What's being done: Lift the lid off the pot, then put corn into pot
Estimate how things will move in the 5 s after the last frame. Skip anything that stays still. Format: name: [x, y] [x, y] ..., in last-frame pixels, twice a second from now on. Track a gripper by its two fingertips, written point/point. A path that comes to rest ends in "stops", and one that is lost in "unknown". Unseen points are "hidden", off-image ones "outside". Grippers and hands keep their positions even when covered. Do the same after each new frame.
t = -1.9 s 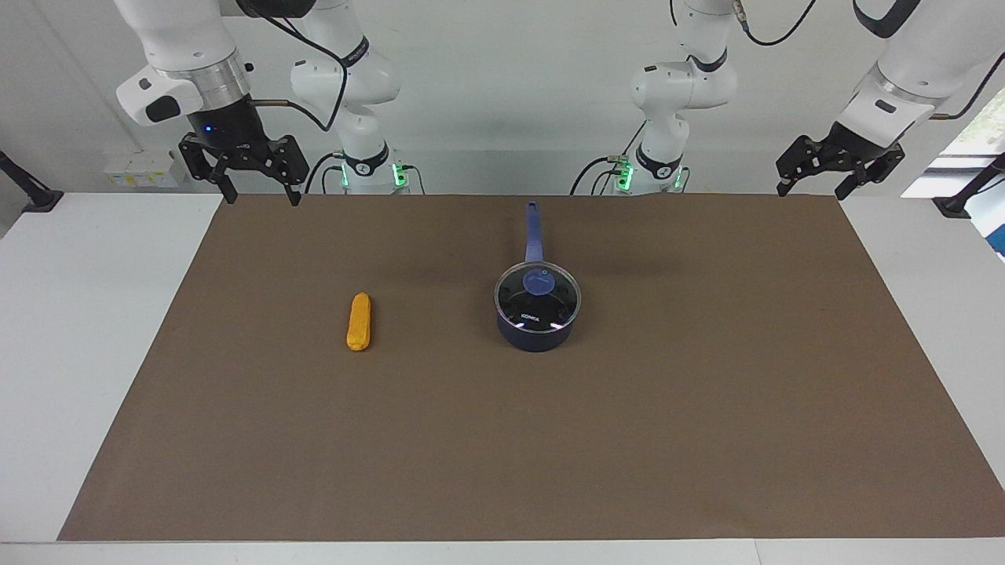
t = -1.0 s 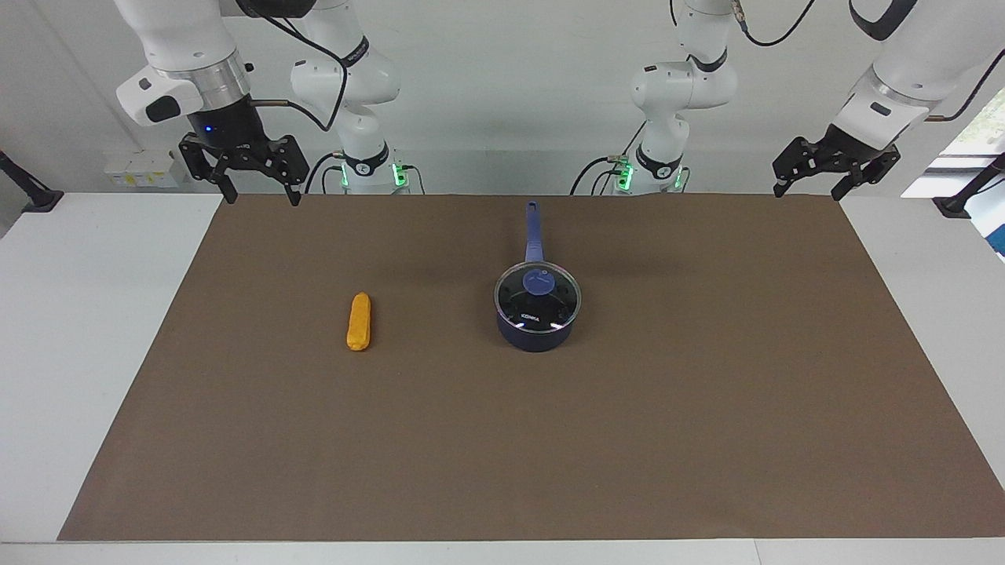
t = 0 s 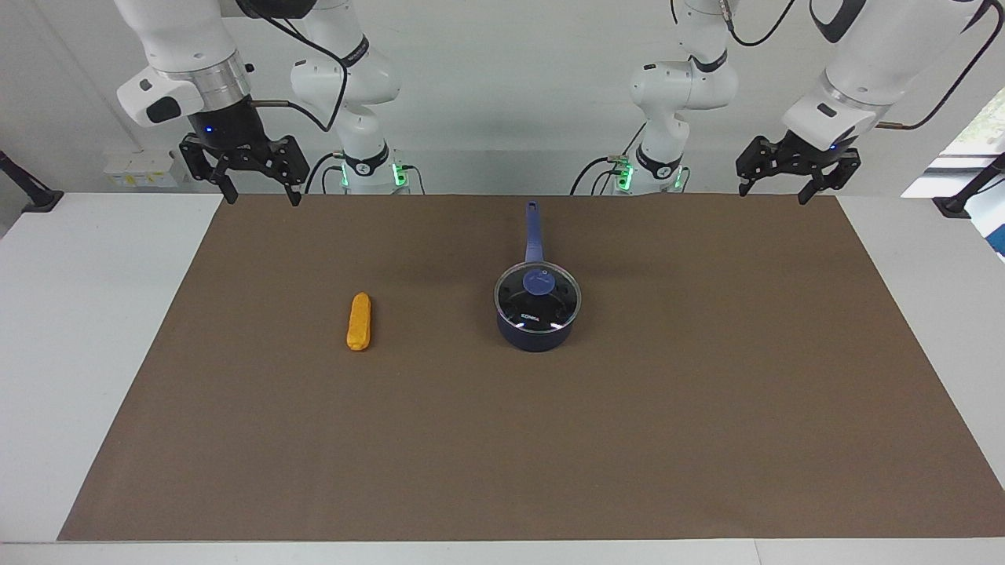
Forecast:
glass lid with blue knob: [537, 295] [537, 295] [537, 295] [537, 295] [537, 295] [537, 295] [538, 295] [544, 295] [572, 301] [641, 315] [722, 322]
robot's left gripper: [747, 192]/[802, 200] [686, 215]/[739, 227] [643, 243]/[692, 256] [579, 267]/[626, 276] [526, 276]/[572, 278] [518, 288]/[563, 289] [520, 293]/[561, 294] [529, 296]/[550, 296] [557, 301]/[579, 301] [626, 314]/[649, 315] [715, 326]/[739, 329]
robot's right gripper: [235, 199]/[294, 202] [235, 199]/[294, 202] [235, 199]/[294, 202] [235, 199]/[294, 202] [235, 199]/[294, 202] [235, 200]/[294, 203] [244, 227]/[301, 229] [271, 271]/[323, 273] [297, 316]/[344, 315] [330, 327]/[375, 323] [342, 333]/[377, 330]

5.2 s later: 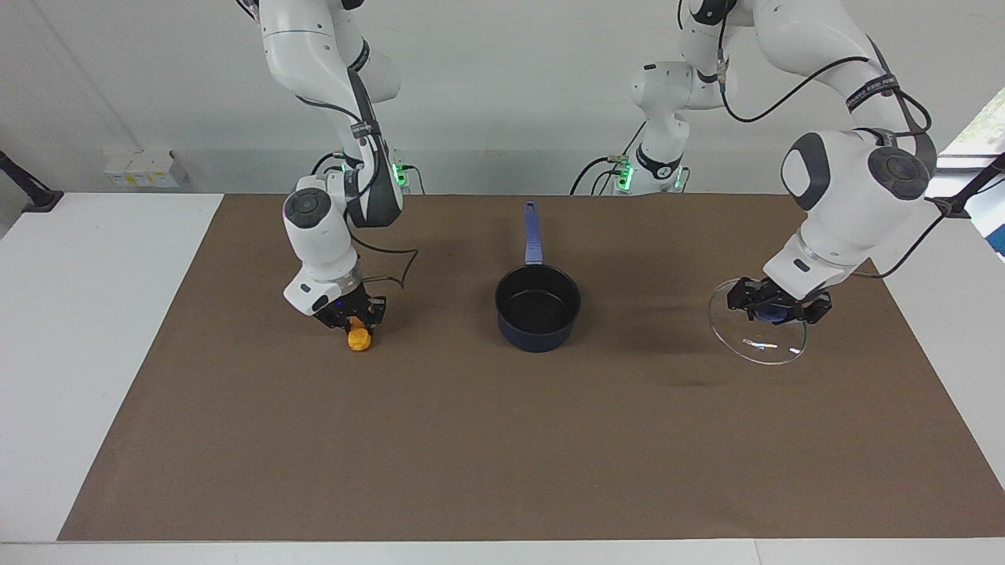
glass lid with blue knob: [758, 322] [788, 312] [770, 319] [761, 323] stops
yellow corn cob: [358, 323] [363, 322] [397, 308] [451, 293] [525, 279] [536, 292] [540, 299] [538, 307] stops
robot's left gripper: [749, 321]/[773, 326] [780, 313]/[802, 317] [755, 323]/[776, 326] [748, 323]/[790, 329] [763, 319]/[810, 323] [768, 284]/[819, 287] [784, 237]/[837, 238] [774, 220]/[826, 222] [777, 212]/[831, 214] stops
robot's right gripper: [350, 334]/[370, 332] [356, 331]/[375, 329] [409, 308]/[428, 306] [481, 277]/[501, 275] [515, 286]/[534, 284] [530, 298]/[548, 297] [531, 309]/[549, 307] [528, 314]/[546, 312] [523, 314]/[550, 312] [522, 312]/[556, 310] [523, 304]/[568, 300]

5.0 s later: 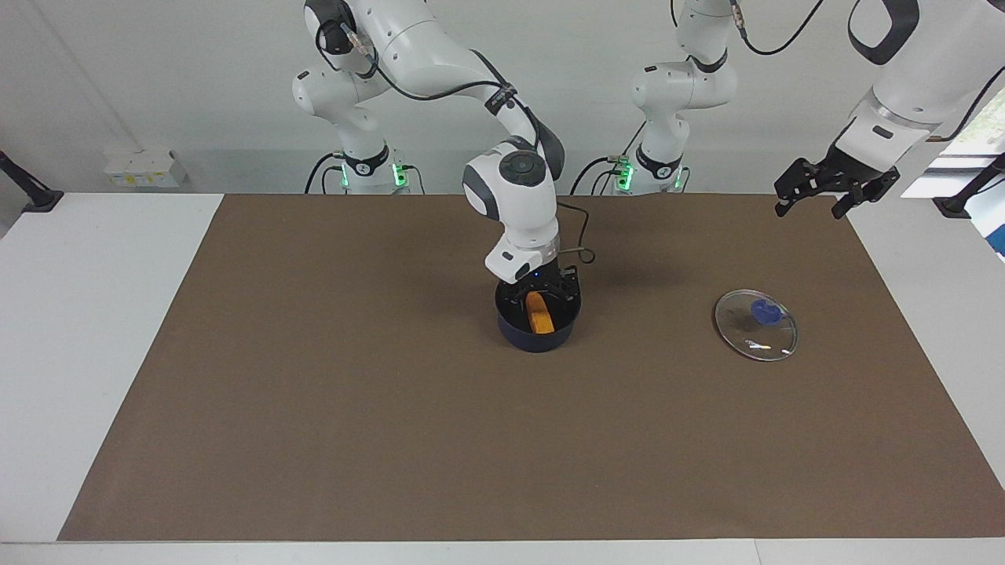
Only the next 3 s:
robot's right gripper: [522, 302]/[567, 299] [463, 281]/[513, 282] [360, 256]/[413, 258] [292, 220]/[348, 220] [266, 208]/[323, 209] [255, 210]/[314, 209] [249, 211]/[307, 209]

